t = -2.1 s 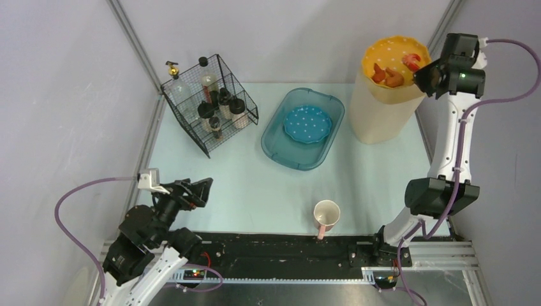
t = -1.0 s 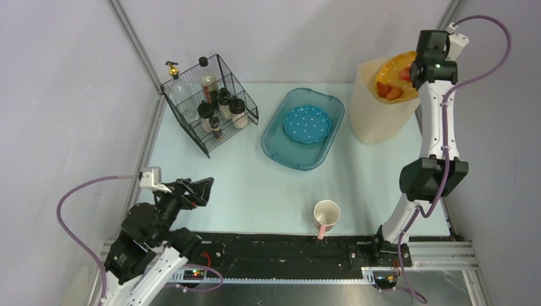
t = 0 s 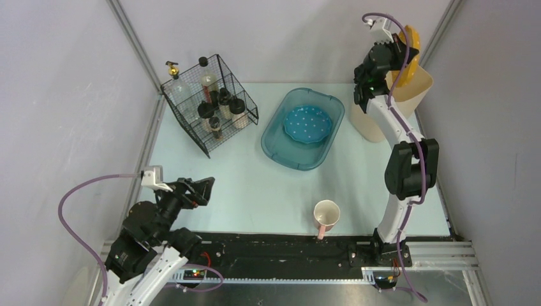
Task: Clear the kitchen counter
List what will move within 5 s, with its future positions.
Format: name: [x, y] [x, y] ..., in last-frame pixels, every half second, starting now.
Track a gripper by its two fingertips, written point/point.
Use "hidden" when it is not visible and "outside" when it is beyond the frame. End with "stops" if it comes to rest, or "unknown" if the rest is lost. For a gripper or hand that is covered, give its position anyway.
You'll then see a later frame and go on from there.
orange dotted plate: [406, 56] [406, 53] [382, 60] [346, 84] [312, 108] [310, 116] [308, 121] stops
robot's right gripper: [419, 50]/[419, 50] [421, 49]/[421, 49] [412, 26]/[412, 26] [368, 42]/[368, 42] [338, 101]/[338, 101] [332, 117]/[332, 117] [332, 120]/[332, 120] [331, 124]/[331, 124] [324, 116]/[332, 122] [320, 122]/[332, 126] [321, 125]/[334, 127]

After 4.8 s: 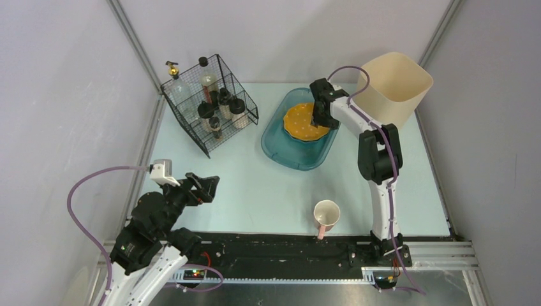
pink mug: [326, 216] [326, 216] [326, 216] [326, 216] [326, 216] [326, 216] [318, 189] [308, 155] [298, 134] [291, 138] [289, 143]
robot's right gripper: [320, 126]/[333, 128] [318, 125]/[334, 125] [301, 174]/[316, 169] [306, 206]/[321, 200] [310, 218]/[322, 213] [311, 216]/[312, 216] [310, 197]/[311, 196] [304, 147]/[304, 146] [293, 130]/[294, 129] [286, 139]/[286, 138] [284, 146]/[284, 145]

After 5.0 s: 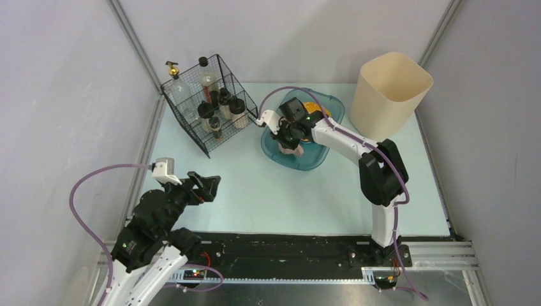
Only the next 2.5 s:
robot's right gripper: [284, 145]/[284, 145] [280, 148]/[280, 146] [275, 146]/[280, 133] [275, 152]/[290, 128] [294, 172]/[319, 153] [311, 185]/[337, 172]

